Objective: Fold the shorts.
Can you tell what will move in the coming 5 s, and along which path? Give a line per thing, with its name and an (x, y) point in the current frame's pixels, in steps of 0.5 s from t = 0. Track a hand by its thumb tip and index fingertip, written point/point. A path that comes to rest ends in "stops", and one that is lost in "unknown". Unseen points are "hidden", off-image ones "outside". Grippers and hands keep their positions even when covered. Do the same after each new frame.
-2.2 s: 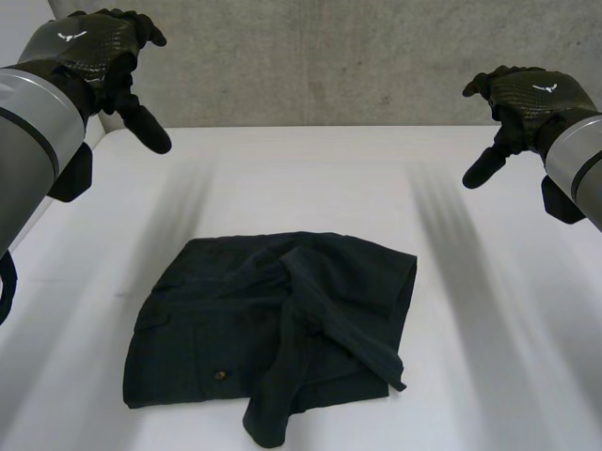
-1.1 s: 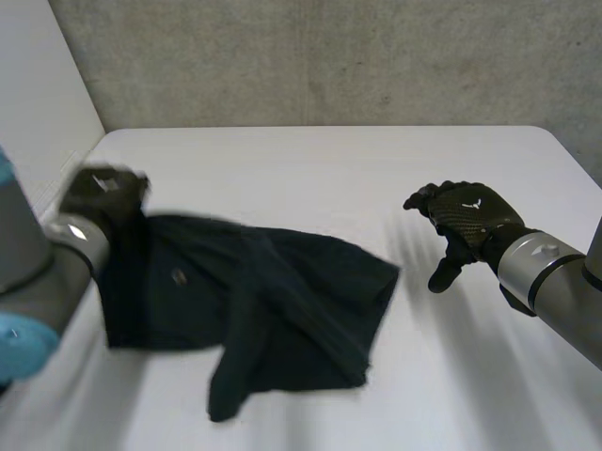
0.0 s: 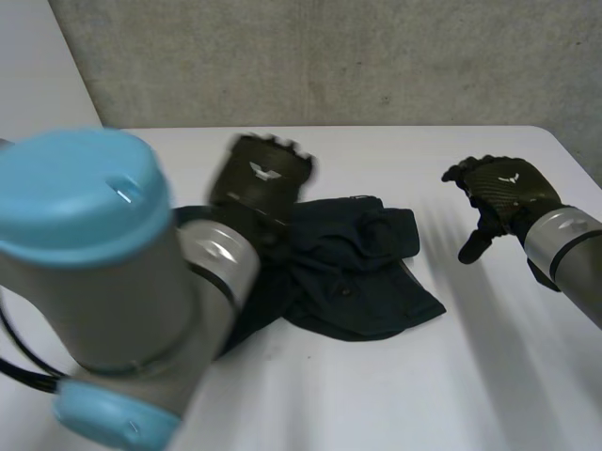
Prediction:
dark green shorts: (301, 271) (309, 261) (313, 245) (302, 200) (292, 155) (317, 102) (292, 221) (292, 205) (290, 210) (301, 263) (307, 297)
left hand: (285, 252)/(309, 188) (248, 223)/(262, 185) (215, 185)/(220, 168) (192, 111)/(196, 94) (169, 38)/(172, 19) outside (194, 248)/(199, 228) (188, 180)/(196, 164) (173, 211)/(183, 194) (169, 329)/(182, 305) (199, 327)/(214, 293)
right hand: (464, 258)/(444, 179) (428, 214)/(412, 168) (400, 168)/(387, 149) (403, 117)/(391, 96) (406, 66)/(395, 42) outside (387, 292)/(371, 256) (373, 303)/(359, 237) (389, 255)/(380, 225) (426, 311)/(406, 285) (444, 365)/(418, 338)

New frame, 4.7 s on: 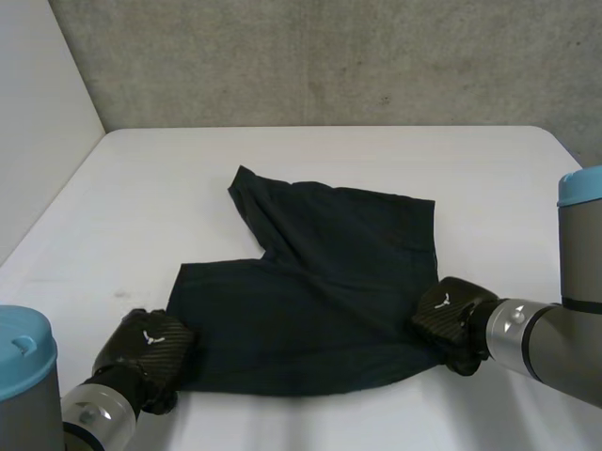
dark green shorts: (310, 295) (305, 298) (301, 299) (299, 297) (297, 295) (296, 295) (296, 297) (298, 291) (305, 283) (323, 271) (336, 263)
left hand: (179, 389)/(193, 362) (212, 286)/(228, 247) (227, 225)/(242, 185) (214, 227)/(226, 202) (194, 240)/(203, 222) (193, 250)/(204, 234) (181, 259)/(188, 240) (173, 295)/(206, 216) (179, 371)/(191, 345) (224, 277)/(233, 256) (261, 204)/(269, 172)
right hand: (445, 362)/(420, 336) (443, 366)/(417, 339) (442, 370)/(414, 342) (441, 373)/(411, 343) (440, 375)/(410, 345) (440, 376)/(410, 346) (440, 376)/(410, 346) (439, 361)/(419, 329) (440, 346)/(419, 315) (440, 279)/(423, 253) (443, 231)/(425, 194)

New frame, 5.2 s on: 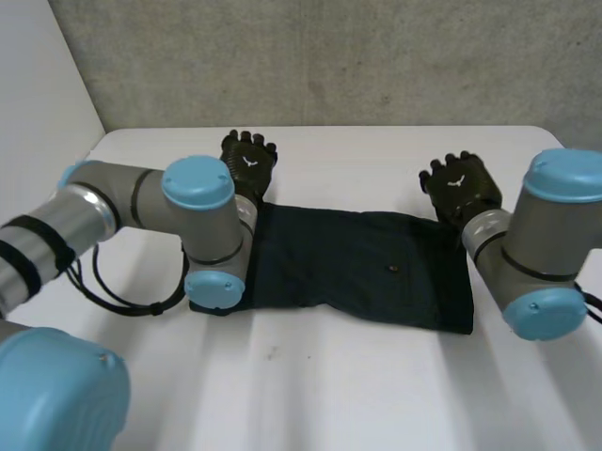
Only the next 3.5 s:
dark green shorts: (335, 264) (335, 264) (367, 274) (367, 274) (370, 283) (364, 291) (344, 294) (339, 299)
left hand: (264, 207)/(274, 148) (213, 270)/(245, 198) (218, 263)/(224, 174) (219, 266)/(225, 177) (218, 261)/(224, 171) (238, 252)/(245, 160) (289, 239)/(300, 142) (298, 318)/(296, 253)
right hand: (449, 242)/(422, 175) (442, 331)/(427, 287) (494, 310)/(480, 272) (502, 319)/(483, 272) (464, 271)/(443, 231) (427, 236)/(402, 189) (407, 243)/(377, 164) (384, 291)/(356, 226)

